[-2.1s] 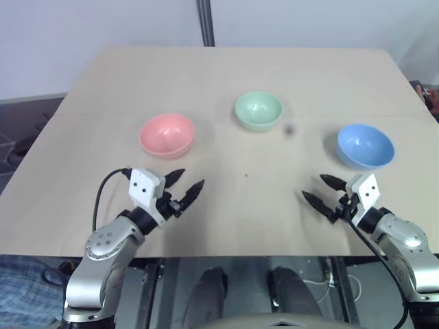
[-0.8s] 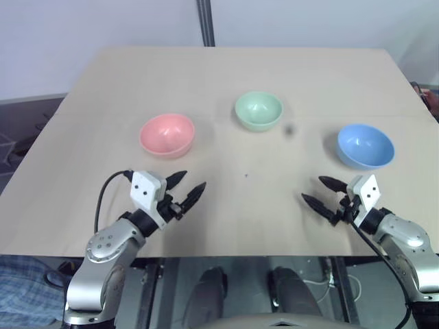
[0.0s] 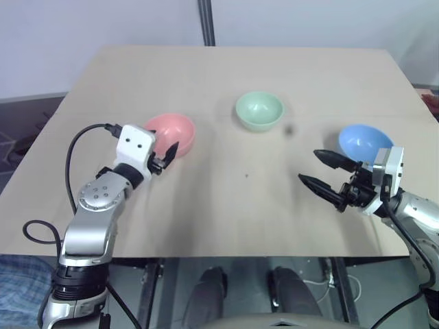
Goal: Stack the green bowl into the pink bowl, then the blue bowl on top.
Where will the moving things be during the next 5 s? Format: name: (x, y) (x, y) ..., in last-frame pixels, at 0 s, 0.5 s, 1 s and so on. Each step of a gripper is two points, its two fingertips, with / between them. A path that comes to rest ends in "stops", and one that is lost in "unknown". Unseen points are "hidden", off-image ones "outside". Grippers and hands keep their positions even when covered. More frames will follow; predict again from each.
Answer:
pink bowl: (167, 136) (167, 136) (167, 136) (168, 136) (164, 135) (205, 141) (253, 158) (252, 164) (251, 171) stops
left gripper: (156, 130)/(179, 141) (163, 128)/(184, 143) (178, 137)/(197, 151) (173, 147)/(192, 160) (183, 148)/(190, 151) (216, 157)/(221, 162) (246, 167)/(252, 177) (227, 146)/(239, 164) (209, 126)/(225, 152) (180, 120)/(202, 143) (168, 129)/(193, 149)
right gripper: (313, 151)/(298, 174) (316, 153)/(299, 175) (320, 153)/(303, 174) (322, 151)/(305, 173) (323, 152)/(305, 174) (326, 152)/(309, 174) (328, 150)/(311, 172) (327, 148)/(310, 170) (325, 146)/(308, 168) (305, 130)/(290, 151) (271, 116)/(258, 135)

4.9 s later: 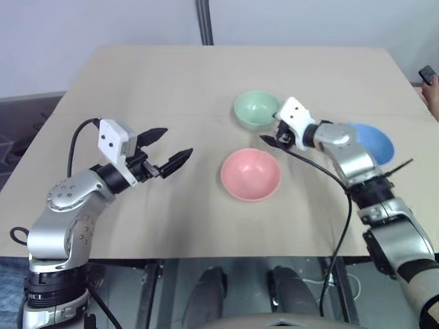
green bowl: (259, 111) (262, 110) (264, 109) (264, 99) (256, 160) (250, 174) stops
blue bowl: (366, 146) (366, 146) (366, 146) (366, 146) (366, 146) (366, 146) (367, 146) (368, 145) (368, 144) (324, 145) (269, 150)
left gripper: (168, 129)/(193, 148) (167, 132)/(192, 150) (166, 134)/(192, 152) (177, 134)/(200, 158) (199, 141)/(214, 170) (208, 144)/(220, 174) (217, 135)/(229, 166) (226, 126)/(238, 158) (225, 128)/(237, 159) (208, 136)/(220, 166) (183, 145)/(196, 174)
right gripper: (273, 115)/(259, 136) (262, 121)/(252, 135) (252, 126)/(247, 133) (258, 121)/(251, 131) (260, 176)/(256, 192) (261, 171)/(263, 196) (309, 157)/(304, 179) (357, 144)/(345, 161) (353, 153)/(346, 163) (317, 159)/(310, 170) (271, 168)/(263, 181)

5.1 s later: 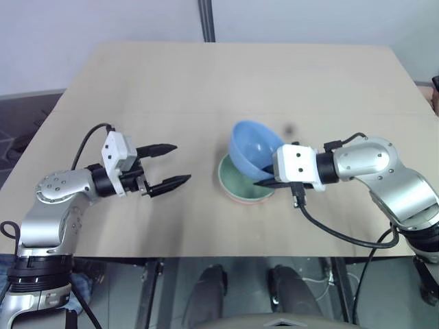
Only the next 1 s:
blue bowl: (258, 151) (252, 169) (251, 169)
left gripper: (178, 147)/(191, 175) (177, 149)/(191, 177) (167, 156)/(186, 178)
right gripper: (261, 169)/(253, 183) (265, 141)/(263, 178) (341, 138)/(329, 163)

